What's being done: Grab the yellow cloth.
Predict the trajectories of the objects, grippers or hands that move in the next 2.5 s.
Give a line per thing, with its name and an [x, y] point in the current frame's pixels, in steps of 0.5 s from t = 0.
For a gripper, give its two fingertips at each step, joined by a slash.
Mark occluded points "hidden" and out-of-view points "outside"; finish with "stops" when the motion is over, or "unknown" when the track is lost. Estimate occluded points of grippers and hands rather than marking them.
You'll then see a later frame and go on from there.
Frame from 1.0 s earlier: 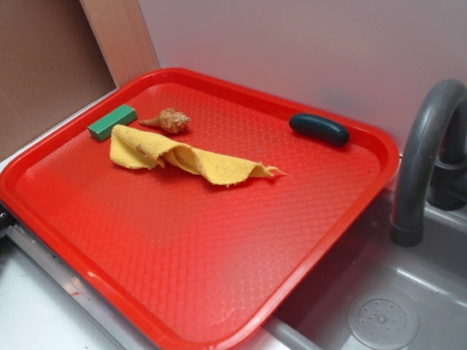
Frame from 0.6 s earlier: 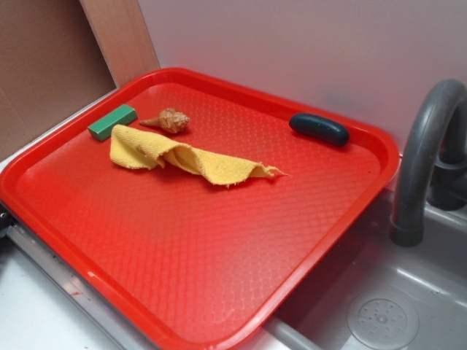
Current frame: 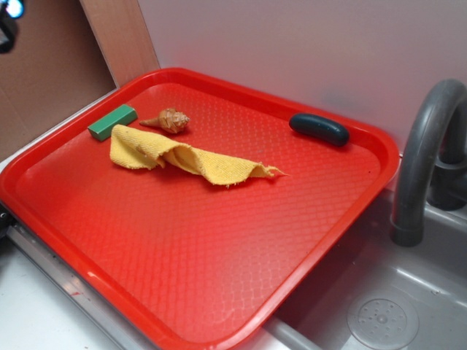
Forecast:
yellow cloth: [184, 157] [184, 157] [184, 157] [179, 151] [146, 106] [113, 60]
robot gripper: [0, 84]/[9, 50] [69, 109]/[104, 67] [120, 165]/[158, 127] [127, 169]/[159, 137] [105, 117]/[127, 90] [83, 64]/[95, 44]

